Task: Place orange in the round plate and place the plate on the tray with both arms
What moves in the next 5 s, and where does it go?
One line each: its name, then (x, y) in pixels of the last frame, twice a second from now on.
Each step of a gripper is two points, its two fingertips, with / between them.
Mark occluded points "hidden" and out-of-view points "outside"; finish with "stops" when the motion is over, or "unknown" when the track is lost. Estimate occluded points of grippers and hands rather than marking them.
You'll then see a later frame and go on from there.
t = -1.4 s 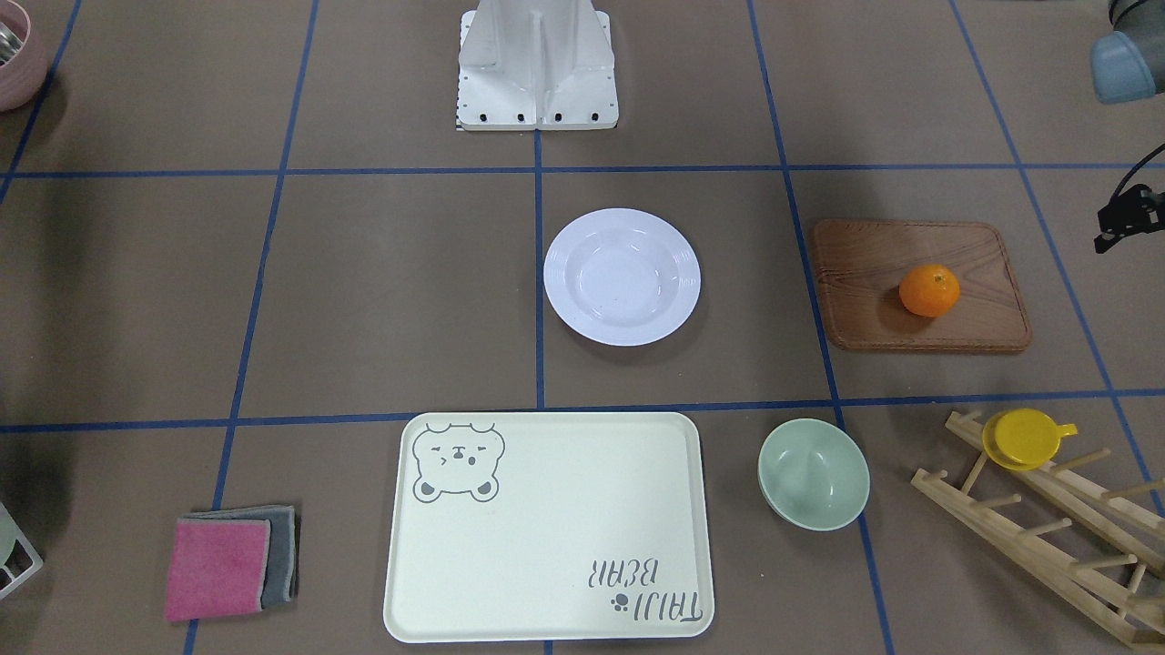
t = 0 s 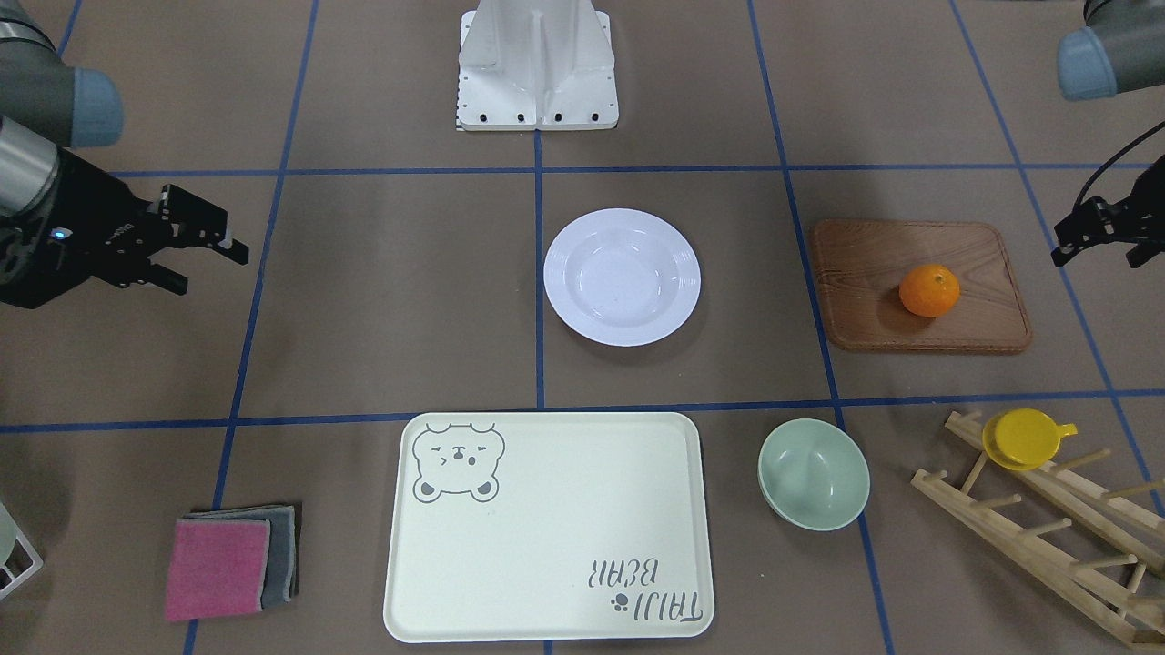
orange: (928, 289) (928, 289) (928, 289) (928, 289) (928, 289) (926, 290) (921, 291) (845, 279) (763, 267) (697, 256) (640, 247)
robot's left gripper: (1127, 262)/(1057, 260) (1021, 273)/(961, 276) (992, 280)/(934, 285) (977, 295)/(921, 300) (963, 303)/(908, 309) (953, 302)/(900, 308) (941, 301)/(899, 305) (918, 284)/(875, 287) (809, 278)/(764, 285) (698, 254)/(653, 262) (661, 252)/(615, 261)
robot's right gripper: (250, 258)/(193, 288) (371, 250)/(319, 277) (435, 233)/(387, 261) (443, 230)/(395, 258) (445, 230)/(398, 258) (446, 230)/(398, 258) (446, 228)/(399, 257) (456, 230)/(409, 260) (503, 247)/(458, 278) (533, 253)/(488, 282) (540, 249)/(496, 276)

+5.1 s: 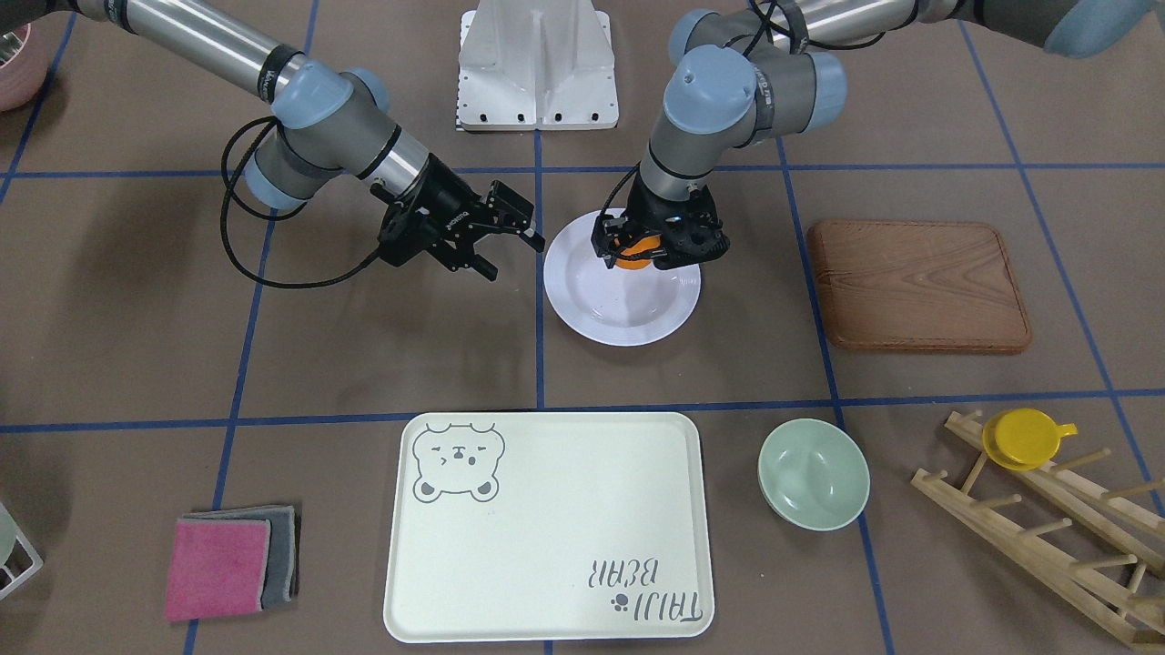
orange: (633, 246) (626, 251) (618, 257) (629, 261) (648, 266) (668, 270) (687, 309) (672, 381) (594, 498) (580, 509) (573, 509)
white round plate: (623, 277) (623, 277) (623, 277) (629, 276) (638, 275) (648, 275) (659, 307) (641, 370) (569, 477) (558, 489) (553, 492)
robot's left gripper: (661, 252)/(614, 261) (670, 253)/(613, 263) (710, 251)/(651, 258) (758, 253)/(697, 258) (785, 257)/(724, 262) (814, 254)/(751, 258) (849, 255)/(783, 257) (885, 263)/(819, 262) (916, 273)/(848, 270) (920, 274)/(852, 271) (926, 275)/(858, 273)
robot's right gripper: (541, 248)/(497, 275) (552, 249)/(508, 274) (567, 251)/(525, 274) (582, 248)/(542, 270) (589, 248)/(560, 265) (589, 251)/(587, 252) (612, 256)/(610, 257) (579, 329)/(578, 329) (526, 412)/(525, 412) (523, 427)/(520, 425) (538, 397)/(496, 388)

